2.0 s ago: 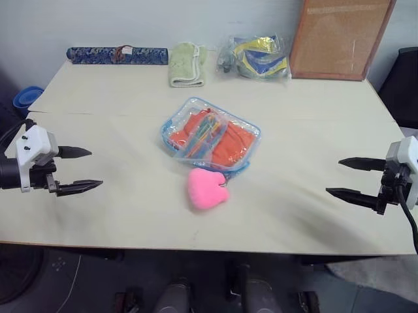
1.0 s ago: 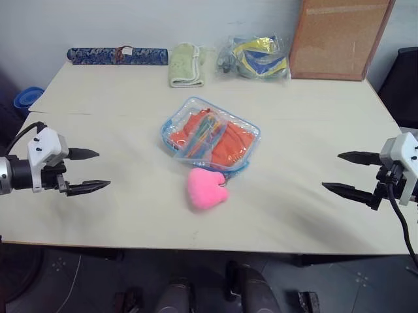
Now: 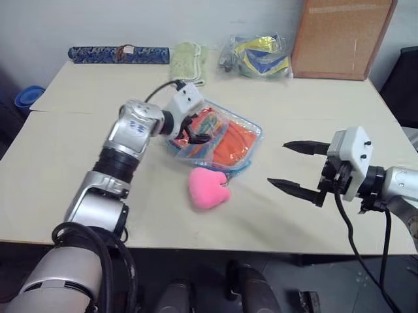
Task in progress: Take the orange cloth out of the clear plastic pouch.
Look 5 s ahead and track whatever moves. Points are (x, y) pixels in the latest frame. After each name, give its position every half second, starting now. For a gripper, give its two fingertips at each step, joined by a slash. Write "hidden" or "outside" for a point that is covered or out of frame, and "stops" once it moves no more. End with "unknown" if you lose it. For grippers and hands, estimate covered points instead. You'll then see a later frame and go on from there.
clear plastic pouch with blue trim: (212, 138) (212, 138) (212, 138) (212, 138) (212, 138) (212, 138) (213, 137) (218, 134) (215, 143) (212, 153) (209, 154)
orange cloth: (214, 137) (214, 137) (214, 137) (214, 137) (214, 137) (214, 137) (215, 137) (219, 135) (216, 144) (213, 153) (211, 155)
pink plush heart keychain: (208, 188) (208, 188) (208, 188) (208, 188) (208, 188) (208, 188) (208, 188) (211, 186) (220, 197) (229, 208) (231, 210)
small clear bag of colourful sticks: (203, 137) (208, 136) (202, 135) (85, 142) (56, 163) (54, 168) hidden (59, 164) (59, 164) (59, 164) hidden
left gripper: (201, 115)/(212, 138) (206, 124)/(216, 144) (201, 133)/(203, 136) (84, 141)/(85, 143) (42, 159)/(45, 163) (105, 136)/(107, 156) (168, 118)/(165, 145) (184, 125)/(181, 141) (181, 146)/(179, 156) (179, 166)/(178, 172) (165, 159)/(166, 185)
right gripper: (283, 145)/(267, 179) (285, 147)/(266, 179) (278, 147)/(262, 181) (253, 148)/(243, 186) (246, 148)/(238, 184) (251, 148)/(241, 183) (260, 149)/(246, 182) (269, 149)/(251, 183) (268, 157)/(254, 191) (266, 165)/(256, 200) (267, 168)/(257, 203)

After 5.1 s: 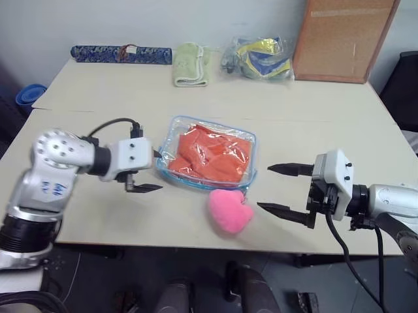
clear plastic pouch with blue trim: (209, 154) (212, 154) (212, 154) (212, 154) (214, 154) (228, 155) (240, 160) (238, 174) (227, 175) (231, 175) (231, 175)
orange cloth: (211, 155) (214, 155) (214, 155) (214, 155) (216, 156) (230, 157) (241, 162) (239, 176) (228, 177) stops
pink plush heart keychain: (231, 210) (231, 210) (238, 211) (236, 211) (232, 208) (211, 191) (184, 175) (140, 171) (145, 181) (160, 199) (159, 198)
left gripper: (162, 156)/(163, 187) (231, 181)/(212, 203) (237, 198)/(221, 213) (225, 203)/(222, 207) (220, 199)/(217, 204) (199, 183)/(196, 188) (171, 169)/(169, 175) (127, 166)/(127, 173) (129, 166)/(132, 180) (110, 140)/(114, 161) (153, 141)/(152, 162)
right gripper: (267, 168)/(257, 203) (275, 171)/(264, 205) (269, 166)/(257, 198) (255, 162)/(250, 188) (249, 174)/(250, 184) (259, 184)/(259, 191) (270, 195)/(271, 199) (283, 206)/(285, 213) (281, 196)/(281, 218) (283, 175)/(274, 209) (278, 171)/(267, 204)

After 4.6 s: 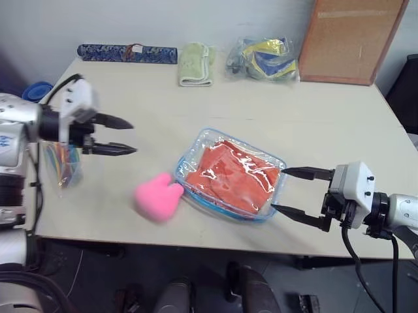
clear plastic pouch with blue trim: (231, 175) (231, 175) (231, 175) (233, 178) (239, 175) (248, 161) (253, 156) (253, 155) (253, 155) (254, 155) (257, 154)
orange cloth: (231, 177) (231, 177) (231, 177) (233, 181) (240, 178) (249, 163) (252, 157) (252, 157) (252, 157) (253, 157) (256, 155)
pink plush heart keychain: (159, 198) (159, 198) (159, 198) (160, 200) (165, 201) (175, 193) (180, 188) (180, 188) (180, 188) (183, 187) (191, 183)
left gripper: (134, 127)/(137, 150) (158, 145)/(155, 165) (182, 162)/(174, 180) (191, 177)/(186, 187) (198, 177)/(197, 181) (211, 165)/(211, 168) (217, 162)/(216, 171) (215, 157)/(215, 175) (214, 158)/(213, 171) (215, 163)/(215, 166) (224, 159)/(223, 162)
right gripper: (281, 171)/(270, 205) (278, 171)/(266, 204) (275, 170)/(262, 203) (272, 171)/(259, 204) (271, 172)/(258, 205) (267, 176)/(254, 207) (260, 180)/(246, 209) (258, 181)/(244, 209) (259, 181)/(245, 209) (259, 182)/(246, 209) (261, 178)/(249, 200)

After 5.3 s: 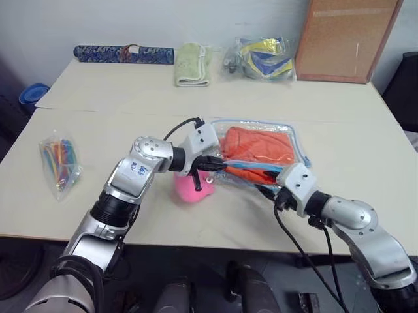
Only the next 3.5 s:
clear plastic pouch with blue trim: (259, 155) (259, 155) (260, 154) (261, 153) (260, 153) (262, 157) (235, 142) (242, 158)
orange cloth: (257, 155) (258, 155) (258, 155) (259, 154) (257, 161) (242, 203) (278, 206) (353, 183)
pink plush heart keychain: (193, 183) (193, 182) (195, 182) (197, 181) (198, 181) (195, 178) (186, 171) (184, 190)
left gripper: (227, 164)/(226, 167) (228, 163)/(227, 166) (229, 162)/(228, 165) (230, 160)/(229, 163) (227, 158)/(227, 161) (220, 142)/(219, 145) (195, 133)/(195, 136) (203, 164)/(203, 168)
right gripper: (263, 172)/(254, 185) (264, 167)/(253, 181) (260, 167)/(249, 181) (254, 169)/(247, 177) (244, 184)/(243, 187) (245, 219)/(246, 223) (286, 217)/(287, 221) (352, 199)/(350, 203)

